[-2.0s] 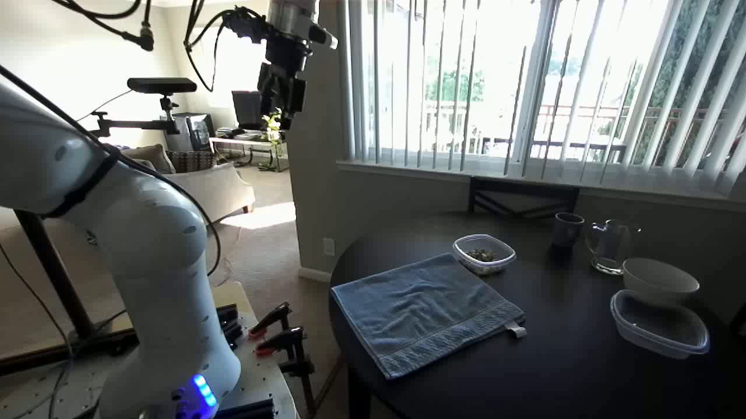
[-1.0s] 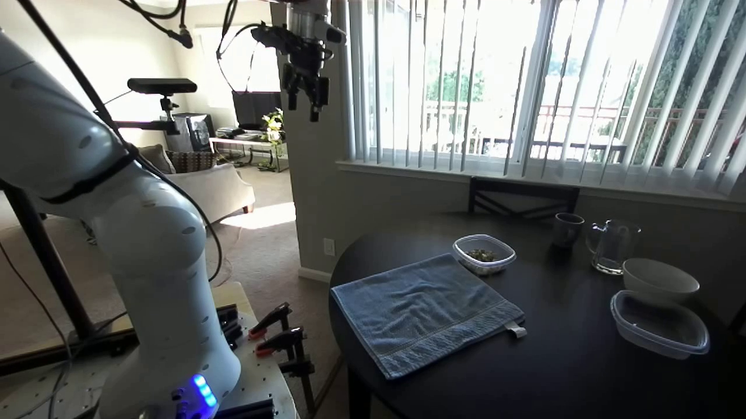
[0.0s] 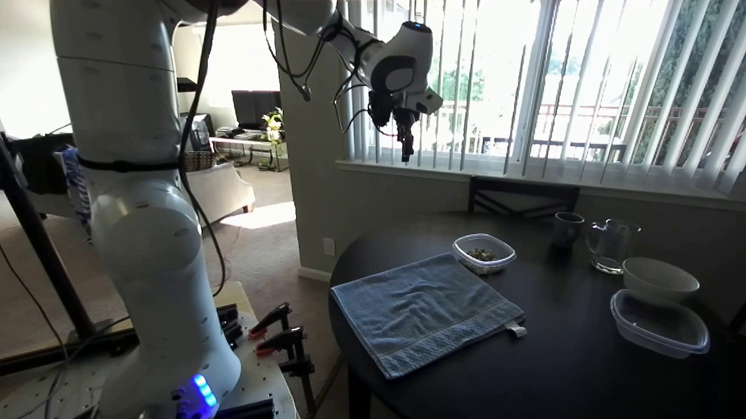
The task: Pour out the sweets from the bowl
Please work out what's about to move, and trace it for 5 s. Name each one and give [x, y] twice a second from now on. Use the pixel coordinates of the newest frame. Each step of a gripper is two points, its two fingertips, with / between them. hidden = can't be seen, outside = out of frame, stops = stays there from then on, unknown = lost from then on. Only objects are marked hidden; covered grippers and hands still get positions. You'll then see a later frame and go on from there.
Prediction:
gripper: [404, 162]/[400, 144] [403, 163]/[400, 145] [424, 188]/[428, 171] [464, 204]/[475, 186] [482, 229]/[501, 213] [483, 225]/[506, 212] [473, 225]/[498, 214] [454, 235]/[478, 229] [445, 234]/[470, 232] [454, 255]/[479, 254] [459, 261]/[480, 260]

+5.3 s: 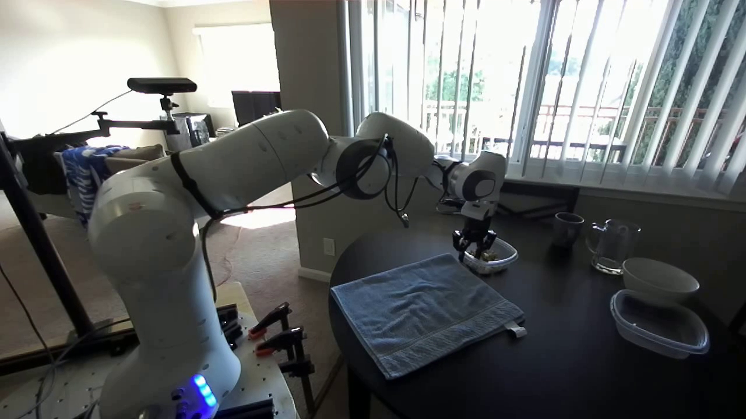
clear plastic bowl: [486, 255] [493, 255] [500, 255] [507, 262] [496, 268] [473, 275] [452, 279] [428, 266] [413, 257] [418, 258] [425, 259]
pile of wrapped sweets: [484, 258] [490, 259] [495, 260] [503, 269] [494, 276] [473, 286] [452, 293] [426, 287] [410, 286] [418, 296] [429, 307]
gripper: [461, 261]/[477, 261] [468, 260]/[472, 260] [475, 254]/[476, 254] [480, 262]/[482, 262] [471, 260]/[473, 261] [446, 270]/[448, 270] [425, 271]/[427, 272] [402, 252]/[404, 254] [387, 235]/[389, 236] [396, 235]/[398, 237] [400, 240]/[401, 241]

